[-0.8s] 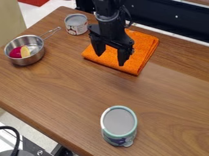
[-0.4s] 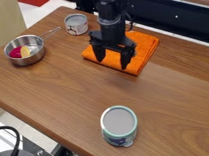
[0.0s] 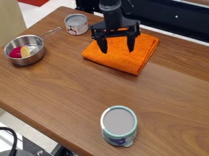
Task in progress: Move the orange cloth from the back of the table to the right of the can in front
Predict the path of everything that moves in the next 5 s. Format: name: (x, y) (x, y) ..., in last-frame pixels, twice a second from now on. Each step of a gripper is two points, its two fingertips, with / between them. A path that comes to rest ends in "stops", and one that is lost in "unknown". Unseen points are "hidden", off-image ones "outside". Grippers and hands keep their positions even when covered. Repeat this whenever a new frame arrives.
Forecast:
orange cloth: (122, 49) (122, 49) (122, 49) (122, 49) (123, 50) (126, 51) (130, 57) (135, 67) (145, 74) (156, 83) (161, 92)
black robot gripper: (105, 53)/(131, 52) (116, 48)/(132, 46) (126, 42)/(132, 39) (119, 47)/(122, 45) (115, 51)/(118, 49) (115, 53)/(119, 52) (118, 57)/(122, 57) (122, 66)/(127, 66) (132, 72)/(136, 72) (142, 81)/(147, 81) (147, 89)/(152, 88)

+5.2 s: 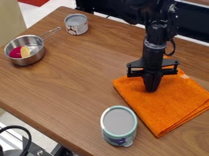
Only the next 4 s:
black robot gripper: (149, 92)/(154, 91) (150, 89)/(155, 88) (150, 79)/(155, 79) (146, 70)/(153, 69) (138, 64)/(153, 61) (126, 59)/(151, 54) (100, 48)/(126, 43) (84, 42)/(109, 36) (71, 47)/(92, 37)

